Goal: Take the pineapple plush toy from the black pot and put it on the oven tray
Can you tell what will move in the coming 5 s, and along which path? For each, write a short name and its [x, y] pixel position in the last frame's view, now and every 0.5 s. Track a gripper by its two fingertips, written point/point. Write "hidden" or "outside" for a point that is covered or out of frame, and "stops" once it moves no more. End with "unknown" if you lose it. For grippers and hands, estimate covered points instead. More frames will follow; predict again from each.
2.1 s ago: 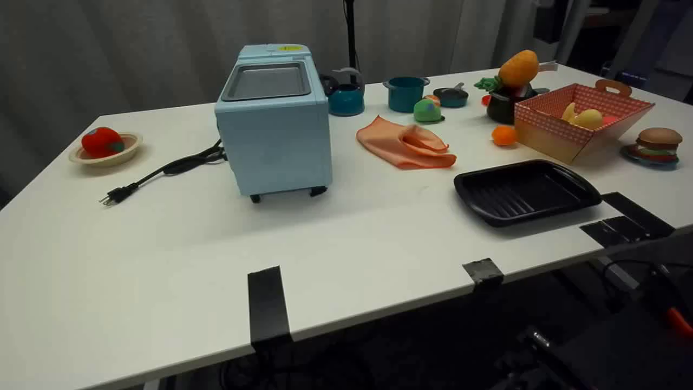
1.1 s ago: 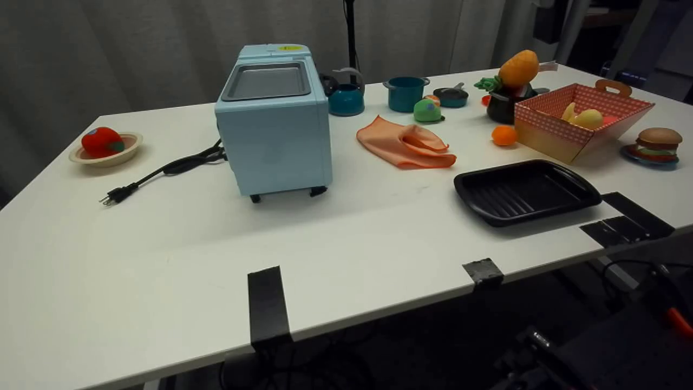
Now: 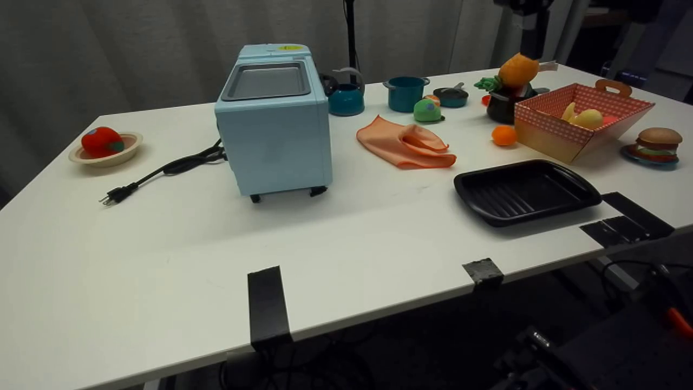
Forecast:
gripper: [643, 16]/[541, 51] [574, 41]/[504, 64] [554, 51]/[498, 68] [553, 48]/[504, 62] [558, 42]/[512, 54] [557, 40]/[512, 52] [549, 48]/[506, 59] [546, 57]/[505, 67] [543, 61]/[505, 69] [536, 65]/[503, 69] [523, 69]/[511, 71]

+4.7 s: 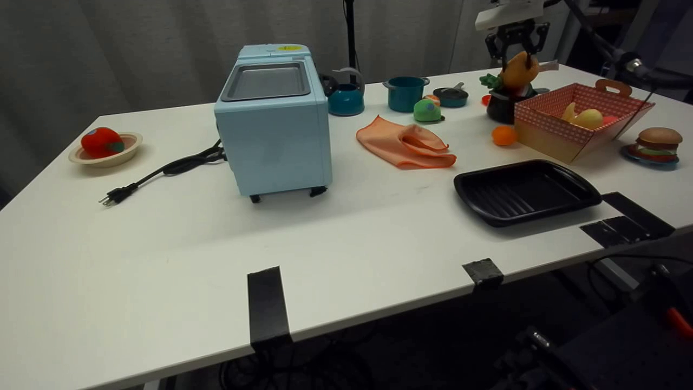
pineapple plush toy: [514, 73] [513, 73] [516, 58] [512, 42] [508, 26] [516, 27] [515, 56] [520, 102] [528, 151] [514, 165] [513, 179]
gripper: [529, 68]/[507, 71] [520, 69]/[514, 69] [529, 51]/[523, 52] [528, 26]/[522, 26] [526, 13]/[520, 13] [537, 16]/[532, 16] [540, 41]/[534, 41] [535, 94]/[529, 95] [556, 147]/[550, 148] [536, 154]/[529, 155] [543, 145]/[516, 151]

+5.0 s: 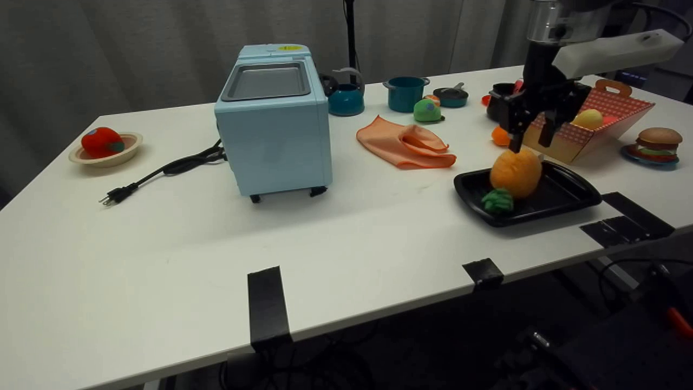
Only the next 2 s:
pineapple plush toy: [513, 179] [532, 185] stops
gripper: [543, 145]/[516, 151] [551, 112]/[506, 120] [551, 86]/[507, 92] [550, 72]/[506, 75] [550, 72]/[506, 75]

